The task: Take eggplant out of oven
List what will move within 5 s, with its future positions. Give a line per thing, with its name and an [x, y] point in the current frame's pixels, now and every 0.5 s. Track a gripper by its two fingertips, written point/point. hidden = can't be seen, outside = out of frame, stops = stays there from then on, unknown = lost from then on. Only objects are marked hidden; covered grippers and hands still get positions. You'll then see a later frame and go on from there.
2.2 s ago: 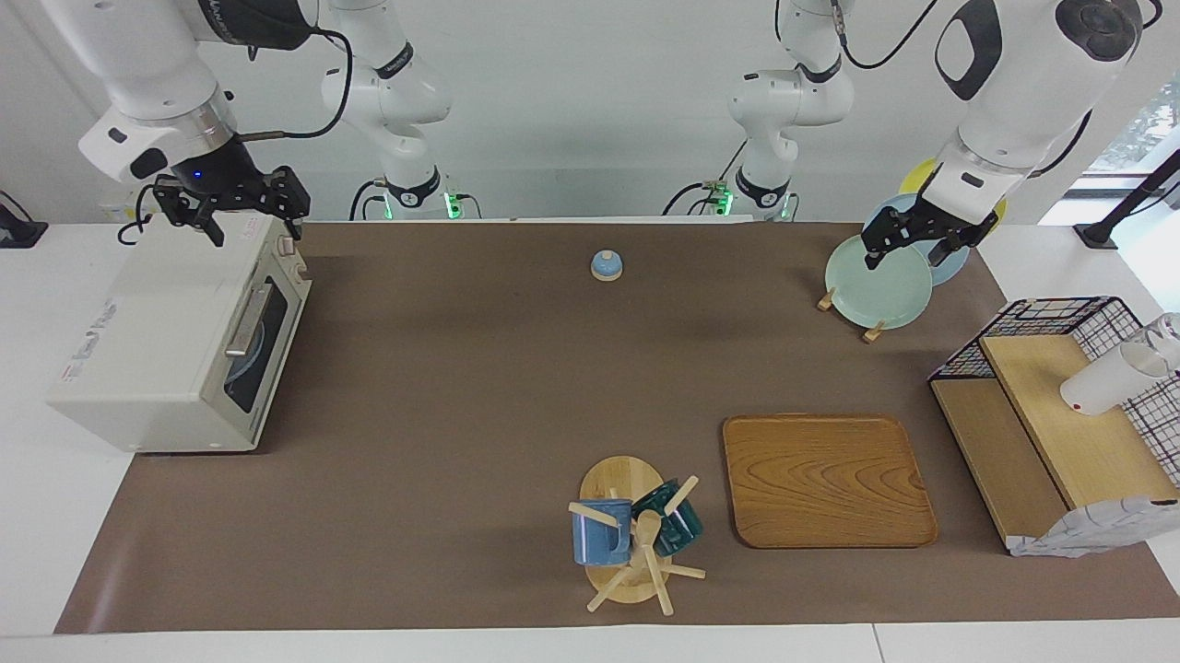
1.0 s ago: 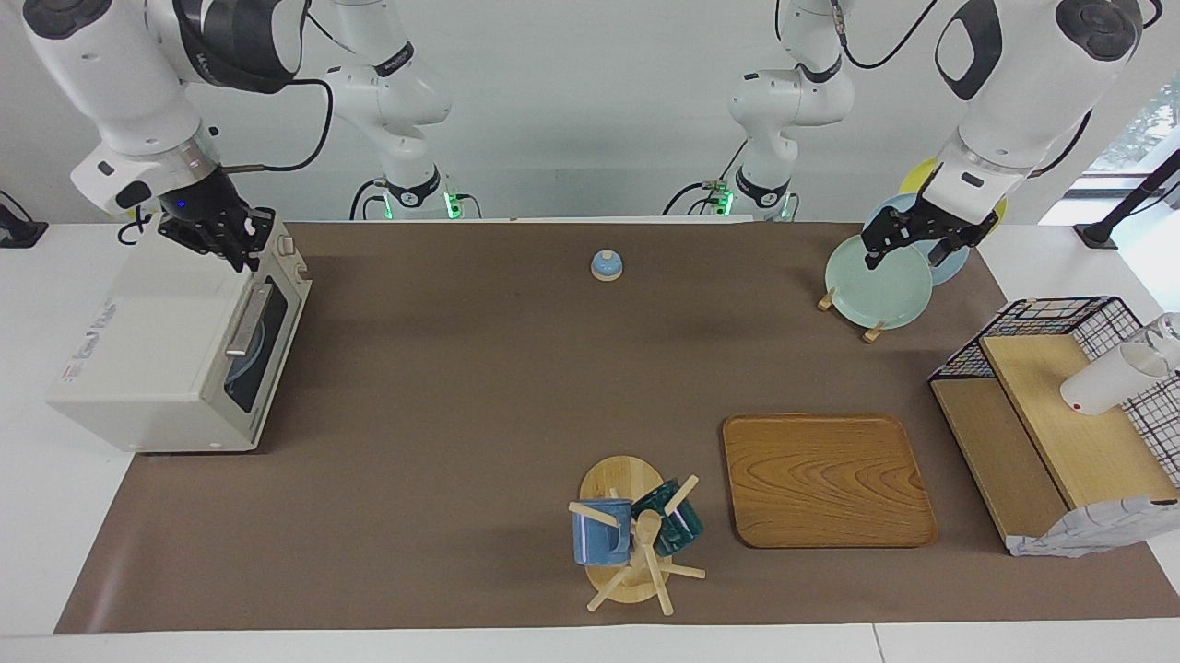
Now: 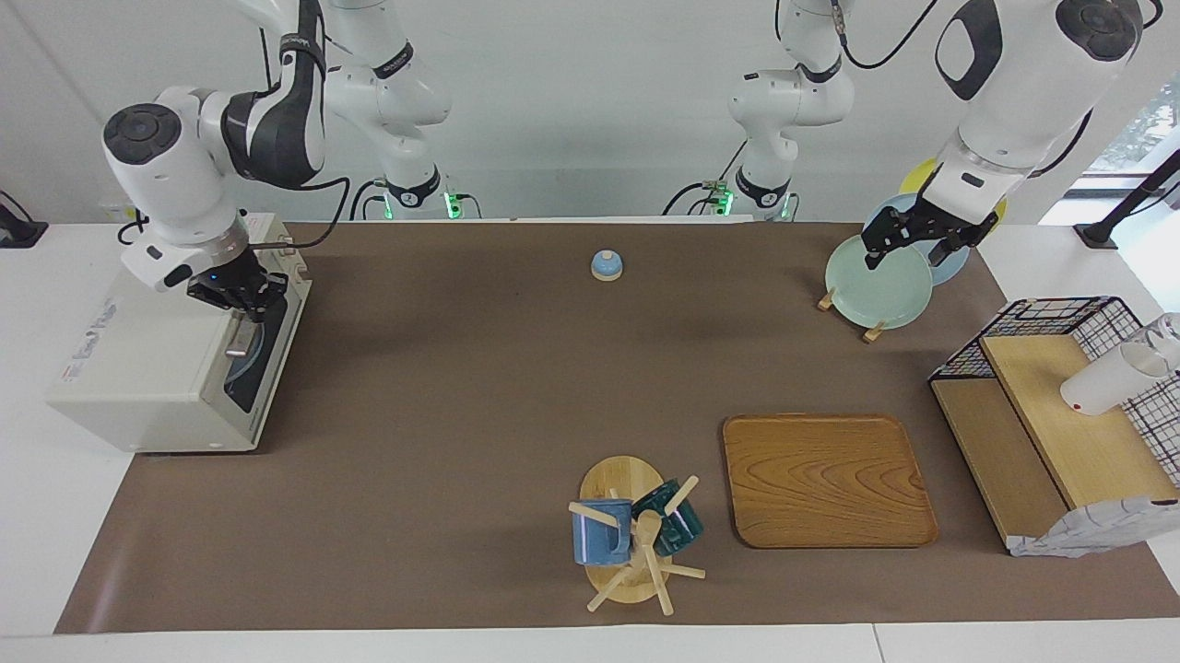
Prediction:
oven door with glass window: [260, 350] [265, 350] [294, 360] [321, 372] stops
light blue plate: [253, 350] [253, 350] [253, 350] [253, 350] [255, 350] [261, 350] [264, 352] [329, 349] [446, 330] [534, 345] [601, 365]
dark purple eggplant: hidden hidden hidden [257, 348] [258, 348] [258, 348] [260, 350] [325, 344] [439, 326] [526, 341] [592, 362]
robot's right gripper: [256, 317]/[257, 317] [275, 322]/[275, 322] [345, 354]/[345, 354] [373, 382]/[373, 382] [373, 385]/[376, 384] [318, 342]/[341, 341] [305, 350]/[324, 349] [379, 331]/[381, 331] [495, 312]/[497, 312] [628, 352]/[630, 352] [645, 360]/[651, 360]

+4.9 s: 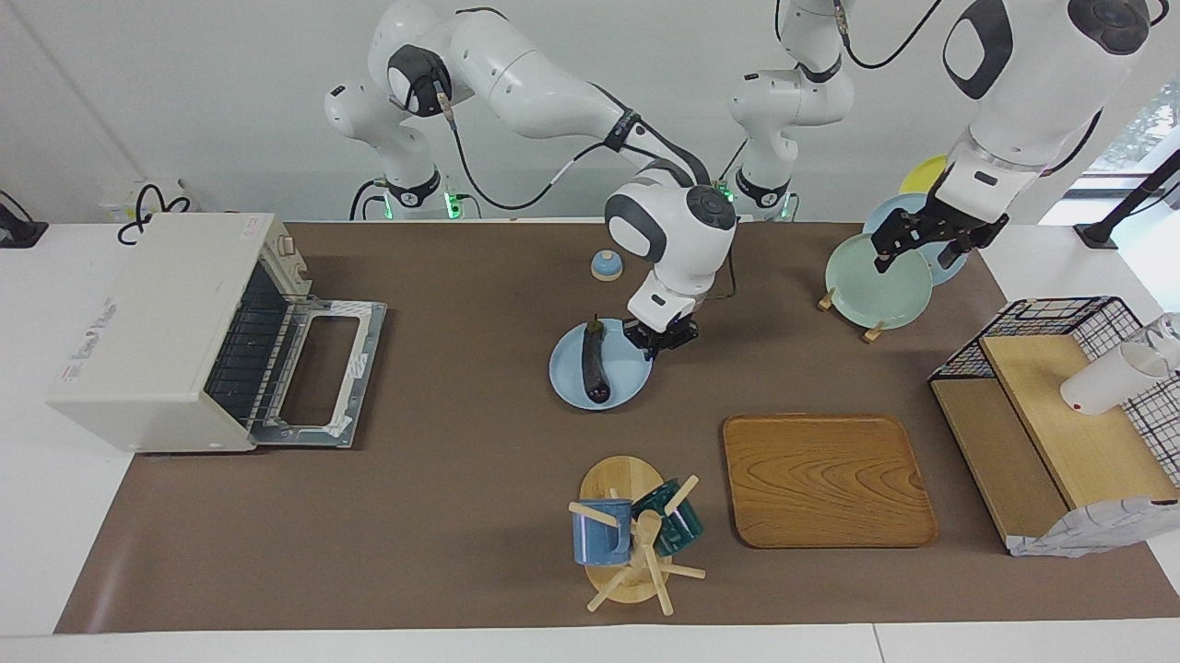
oven door with glass window: [321, 372] [321, 372] [321, 372] [321, 372] [321, 372] [318, 370] [303, 361] [263, 350] stops
dark purple eggplant: [594, 361] [582, 364] [581, 365] [581, 365] [581, 365] [581, 365] [586, 366] [634, 378] [793, 410] [832, 460] [834, 482]
robot's left gripper: [885, 267]/[944, 262] [879, 269]/[939, 265] [769, 291]/[828, 299] [615, 344]/[667, 358] [566, 360]/[613, 375] [562, 360]/[608, 375] [572, 367]/[595, 374] [625, 377]/[641, 380] [785, 408]/[801, 407] [829, 474]/[845, 472] [819, 473]/[859, 471]
robot's right gripper: [646, 359]/[649, 359] [582, 368]/[605, 369] [451, 380]/[452, 380] [392, 374]/[393, 374] [378, 373]/[379, 373] [372, 378]/[373, 378] [343, 347]/[343, 347] [264, 317]/[264, 317] [253, 274]/[256, 274] [234, 261]/[280, 256] [238, 248]/[309, 242]

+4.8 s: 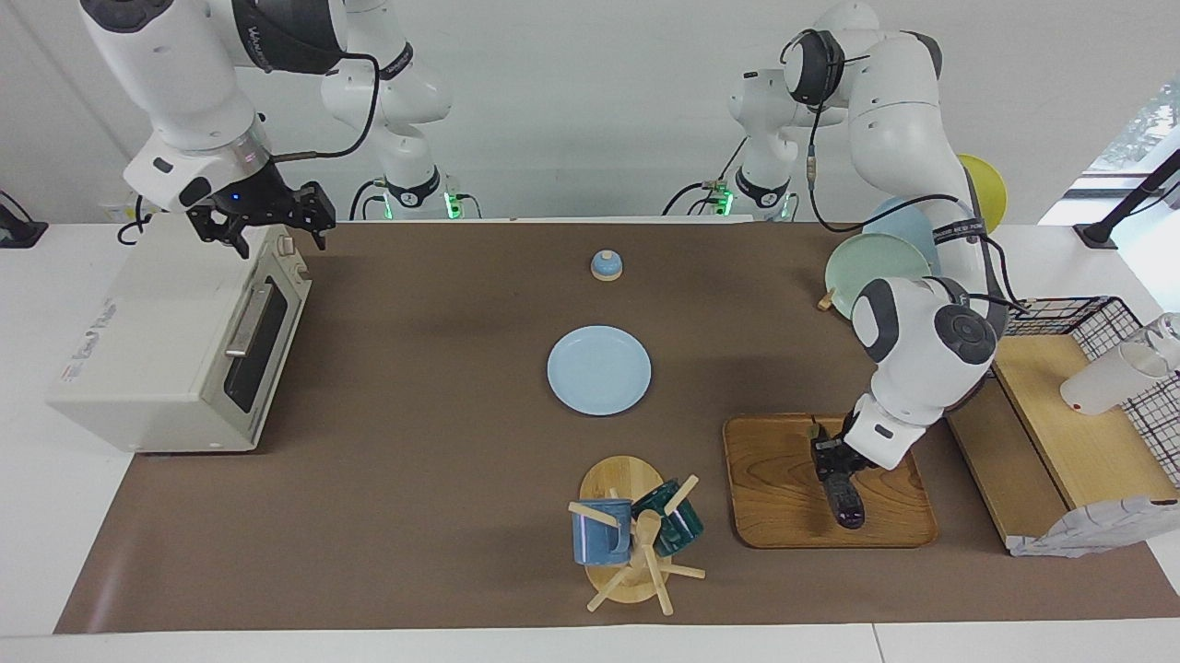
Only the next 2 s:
robot's left gripper: [825, 477]/[847, 475] [840, 455]/[894, 450] [882, 327]/[939, 321] [869, 263]/[925, 256] [855, 255]/[913, 248]
robot's right gripper: [247, 252]/[317, 244] [234, 248]/[304, 243] [218, 250]/[287, 246] stops

